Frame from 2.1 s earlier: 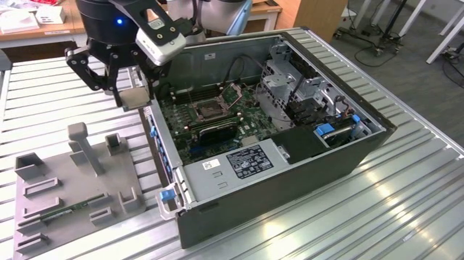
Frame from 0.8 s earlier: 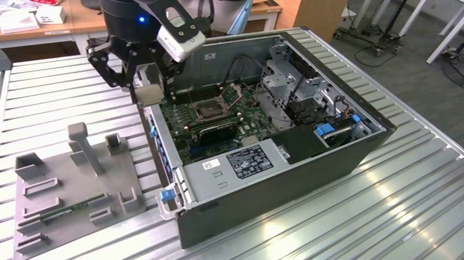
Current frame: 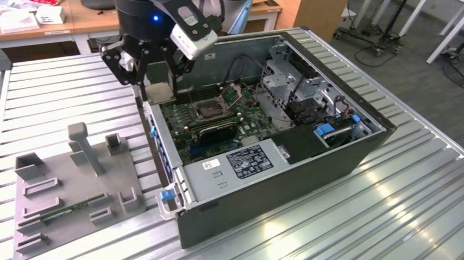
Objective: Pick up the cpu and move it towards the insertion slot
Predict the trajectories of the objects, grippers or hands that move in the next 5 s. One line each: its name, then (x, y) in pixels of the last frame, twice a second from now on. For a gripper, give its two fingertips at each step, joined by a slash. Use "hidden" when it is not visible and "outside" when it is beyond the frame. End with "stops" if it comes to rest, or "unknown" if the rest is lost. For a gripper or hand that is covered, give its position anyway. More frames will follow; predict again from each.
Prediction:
square silver CPU: (159, 92) (164, 91) (170, 91) (175, 90) (177, 90) (178, 90) (179, 90) (181, 89) (184, 88) (188, 87) (193, 86)
gripper: (204, 130)/(182, 136) (208, 128)/(187, 135) (213, 127)/(191, 133) (217, 126)/(196, 132) (219, 126)/(198, 131) (220, 126)/(199, 131) (220, 126)/(199, 131) (221, 125)/(200, 131) (224, 124)/(203, 130) (227, 123)/(207, 129) (231, 122)/(211, 128)

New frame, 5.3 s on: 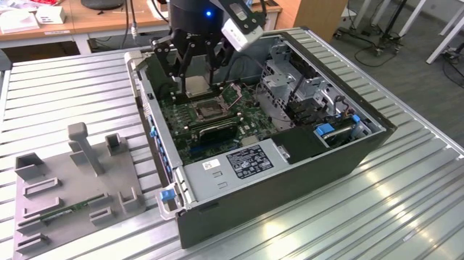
square silver CPU: (196, 86) (201, 85) (203, 85) (204, 85) (204, 84) (206, 84) (211, 83) (215, 82) (219, 81) stops
gripper: (234, 122)/(214, 127) (237, 121)/(218, 126) (240, 120)/(220, 126) (240, 120)/(220, 126) (240, 120)/(221, 126) (242, 120)/(222, 125) (245, 119)/(226, 124) (250, 118)/(231, 123) (254, 116)/(235, 122) stops

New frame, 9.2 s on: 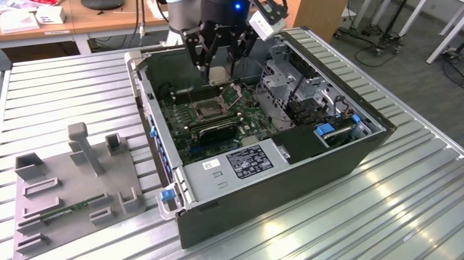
gripper: (251, 111)/(233, 116) (251, 110)/(233, 115) (251, 110)/(233, 115) (251, 110)/(232, 115) (249, 108)/(231, 113) (247, 105)/(229, 110) (245, 103)/(228, 107) (248, 102)/(230, 106) (250, 101)/(233, 105) (248, 100)/(232, 104) (246, 98)/(229, 102)

